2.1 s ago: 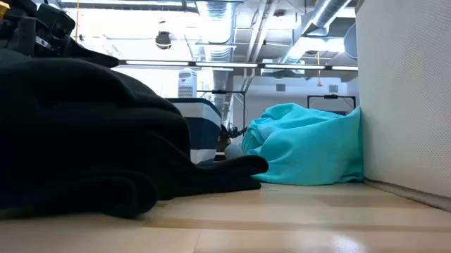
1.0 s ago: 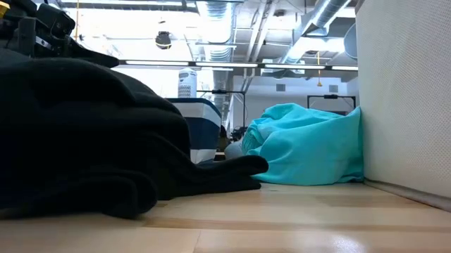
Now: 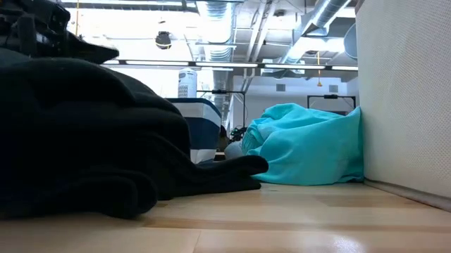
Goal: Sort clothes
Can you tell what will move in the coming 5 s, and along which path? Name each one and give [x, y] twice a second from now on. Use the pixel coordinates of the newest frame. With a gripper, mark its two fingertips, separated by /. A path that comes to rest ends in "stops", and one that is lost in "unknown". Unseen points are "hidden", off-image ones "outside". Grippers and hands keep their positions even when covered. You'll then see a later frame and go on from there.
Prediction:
black garment: [95, 141] [95, 141] [95, 141] [95, 141] [95, 141] [100, 135] [111, 136] [144, 117] [179, 82] [162, 64] [175, 78]
robot's left gripper: [121, 51]/[121, 51] [117, 15]/[117, 14] [131, 32]/[130, 27] [155, 8]/outside [140, 72]/[137, 47] [138, 138]/[129, 129] [143, 163]/[133, 159] [178, 97]/[178, 97] outside [171, 0]/[171, 0] [186, 26]/[187, 26]
robot's right gripper: [354, 63]/[350, 63] [353, 63]/[350, 63] [354, 63]/[350, 63] [349, 53]/[347, 54] [352, 29]/[349, 32] [358, 7]/[355, 11] outside outside outside outside outside

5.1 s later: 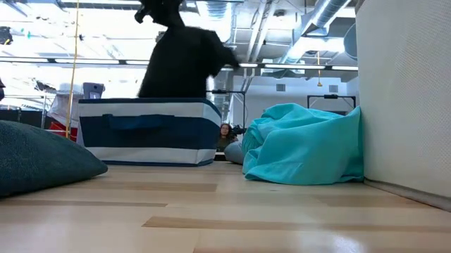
black garment: [180, 83] [156, 108] hidden hidden hidden hidden hidden hidden hidden hidden hidden
dark denim garment: [38, 159] [38, 159] [38, 159] [38, 159] [38, 159] [38, 161] [41, 151] [88, 92] [175, 34] [174, 39] [169, 77]
robot's left gripper: [182, 34]/[183, 34] [161, 64]/[165, 63] [157, 44]/[161, 28] [53, 48]/[40, 15] [21, 108]/outside outside outside [103, 43]/[102, 40] outside [166, 10]/[166, 10] [161, 68]/[162, 68]

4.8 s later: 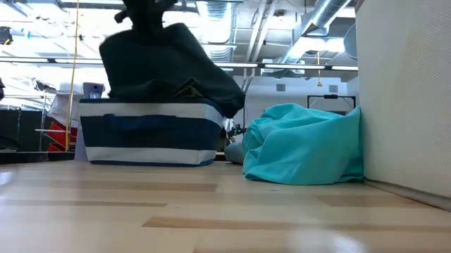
dark denim garment: [168, 72] [170, 83] [173, 92] stops
turquoise garment: [307, 146] [307, 146] [307, 146] [307, 146] [308, 149] [311, 134] [317, 105] [335, 85] [356, 86] stops
navy and white striped basket: [151, 132] [165, 131] [175, 130] stops
robot's left gripper: [163, 48]/[164, 48] [156, 87]/[160, 87] [146, 58]/[161, 54] [160, 10]/outside outside outside outside [210, 5]/outside [214, 16]/outside [214, 17]/outside [219, 10]/outside
robot's right gripper: outside outside [272, 17]/[272, 33] [273, 97]/[279, 100] [277, 134]/[283, 133] [291, 119]/[291, 119] outside outside outside outside outside

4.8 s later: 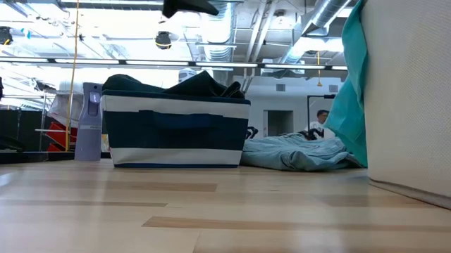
turquoise garment: [356, 87] [356, 87] [357, 87] [357, 87] [357, 87] [357, 87] [358, 89] [346, 85] [333, 82] [321, 79] [313, 72]
cream fabric hamper: [409, 100] [409, 100] [409, 100] [409, 100] [409, 100] [409, 100] [409, 100] [402, 105] [395, 110] [388, 115] [384, 116]
robot's left gripper: [218, 13]/outside [221, 6]/outside [222, 2]/outside [222, 2]/outside [221, 5]/outside [220, 9]/outside [218, 17]/outside [219, 15]/outside stops
robot's right gripper: outside outside outside outside outside outside outside/[447, 20] outside outside outside/[398, 2] outside

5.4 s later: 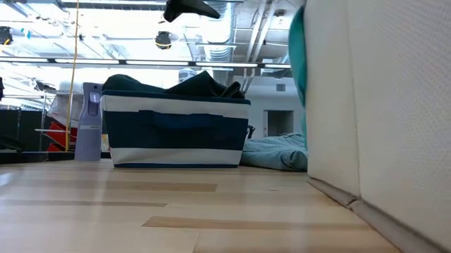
robot's left gripper: [219, 16]/outside [217, 19]/outside [217, 19]/outside [217, 19]/outside [217, 15]/outside [218, 13]/outside [214, 12]/outside [215, 12]/outside [197, 8]/outside [194, 14]/outside [193, 21]/outside
robot's right gripper: outside outside outside outside outside outside outside outside outside outside/[304, 2] [260, 72]/[270, 78]

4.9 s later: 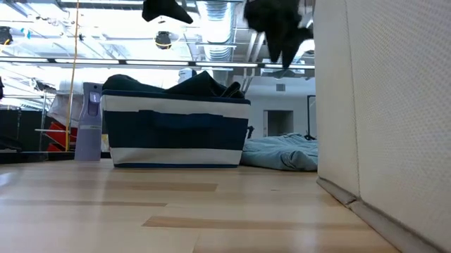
light blue denim garment: [300, 153] [300, 153] [300, 153] [300, 153] [300, 153] [299, 152] [297, 138] [296, 125] [296, 113] [299, 97] [302, 83]
robot's left gripper: [193, 21]/outside [193, 20]/outside [197, 18]/outside [197, 19]/outside [196, 20]/outside [196, 20]/outside [197, 18]/outside [206, 22]/[212, 6] [220, 36]/[228, 22] [226, 34]/[235, 19] [228, 28]/[238, 11]
robot's right gripper: [271, 64]/[281, 69] [271, 103]/[283, 107] [279, 133]/[294, 136] [285, 156]/[301, 159] [292, 162]/[297, 163] [284, 138]/[284, 138] [283, 85]/[283, 85] [284, 79]/[284, 79] [285, 54]/[285, 54] [291, 23]/[291, 23] outside

